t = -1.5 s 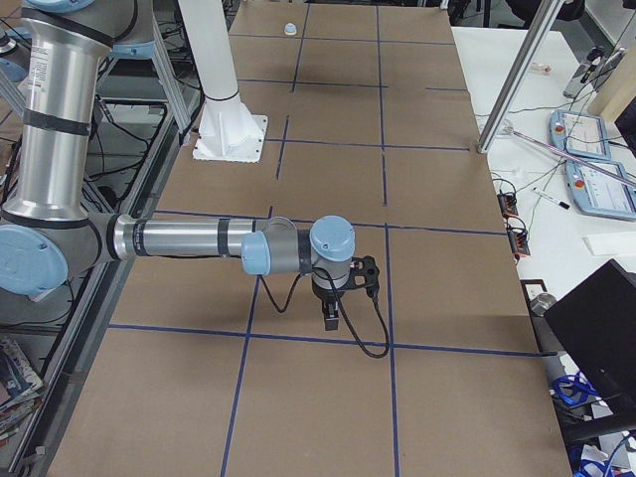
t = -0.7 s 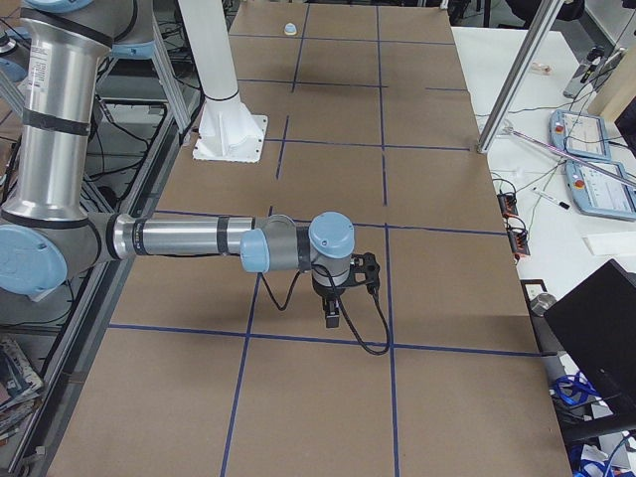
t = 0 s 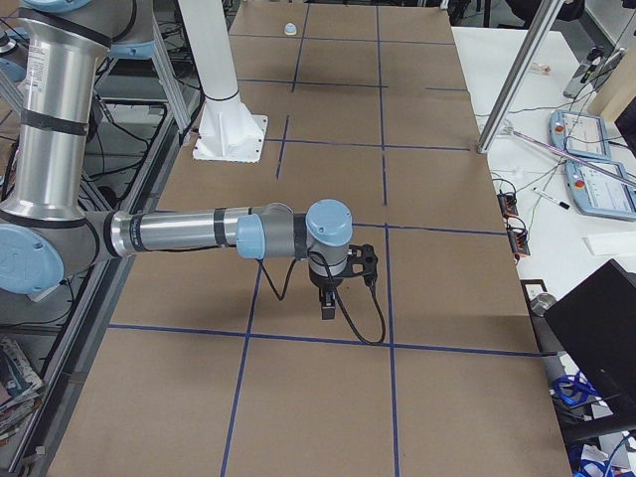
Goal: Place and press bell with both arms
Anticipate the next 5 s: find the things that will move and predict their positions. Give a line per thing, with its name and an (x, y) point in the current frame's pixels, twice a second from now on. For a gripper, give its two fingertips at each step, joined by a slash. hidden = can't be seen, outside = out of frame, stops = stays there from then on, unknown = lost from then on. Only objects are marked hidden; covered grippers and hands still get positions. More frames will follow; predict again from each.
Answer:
small blue and white bell: (290, 29) (290, 29) (290, 29) (290, 29) (290, 29) (290, 29) (290, 29) (290, 29) (290, 29) (290, 29) (302, 37)
robot's left gripper: outside/(343, 6) outside/(344, 6) outside/(345, 8) (343, 9)/(340, 18) (324, 18)/(321, 27) (306, 25)/(304, 33) (297, 25)/(295, 34) (293, 27)/(289, 36) stops

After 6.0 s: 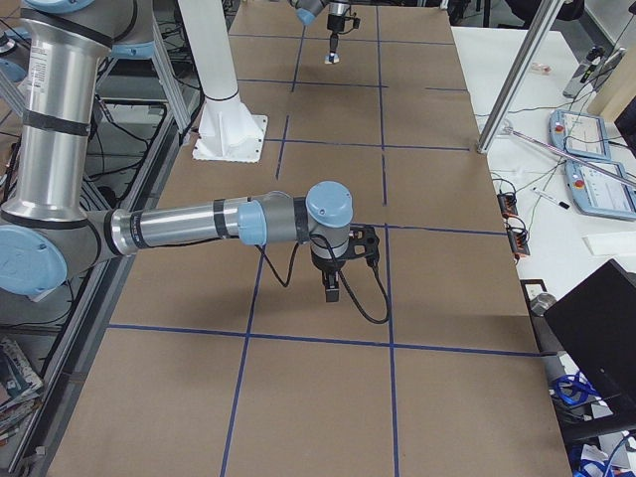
small blue and white bell: (332, 58) (343, 85) (351, 106) (357, 122) (363, 136) (361, 139) stops
robot's left gripper: (335, 66)/(335, 68) (343, 85)/(344, 90) (352, 111)/(353, 118) (358, 128)/(360, 137) (361, 134)/(362, 144) (359, 137)/(360, 147) (358, 136)/(360, 148) (363, 134)/(365, 146) (377, 112)/(381, 121) (370, 82)/(375, 88) (362, 69)/(366, 74)
robot's right gripper: (327, 262)/(332, 295) (328, 259)/(333, 291) (329, 256)/(334, 288) (328, 257)/(333, 289) (328, 255)/(332, 288) (328, 256)/(332, 288) (327, 256)/(332, 288) (330, 247)/(335, 279) (356, 191)/(356, 219) (362, 143)/(360, 166) (369, 132)/(363, 147)

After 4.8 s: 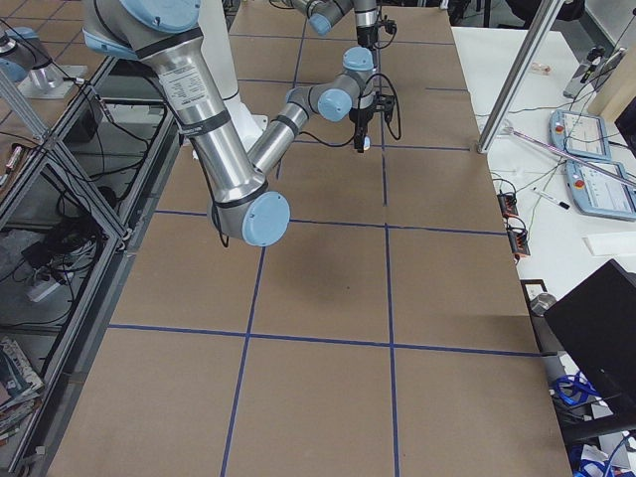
robot's left gripper: (367, 75)/(372, 81) (359, 67)/(364, 72) (358, 67)/(363, 72) (358, 67)/(363, 72) (358, 67)/(363, 72) (358, 67)/(363, 72) (358, 66)/(363, 71) (355, 56)/(358, 62) (357, 24)/(354, 31) outside/(351, 5) outside
robot's right gripper: (364, 134)/(360, 152) (372, 132)/(368, 142) (367, 136)/(367, 136) (361, 136)/(361, 136) (361, 139)/(361, 139) (362, 135)/(362, 135) (362, 138)/(362, 138) (363, 170)/(361, 177) (364, 215)/(360, 243) (349, 270)/(349, 306) (332, 293)/(334, 330)

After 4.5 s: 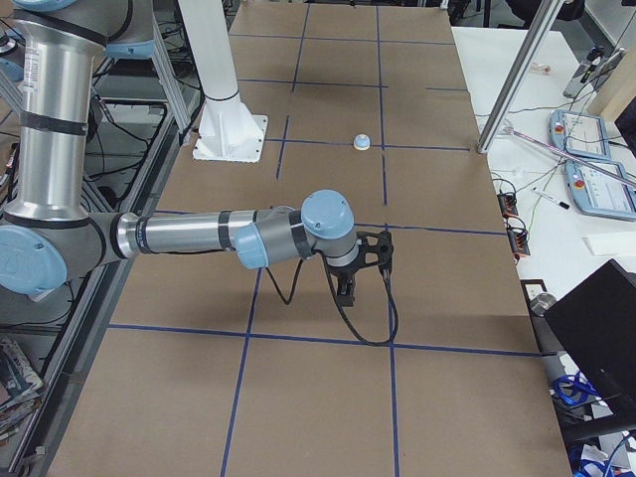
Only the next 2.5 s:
robot's left gripper: outside/(352, 6) outside outside outside stops
robot's right gripper: (350, 268)/(349, 304) (333, 293)/(335, 329) (324, 286)/(327, 320) (321, 278)/(325, 311) stops

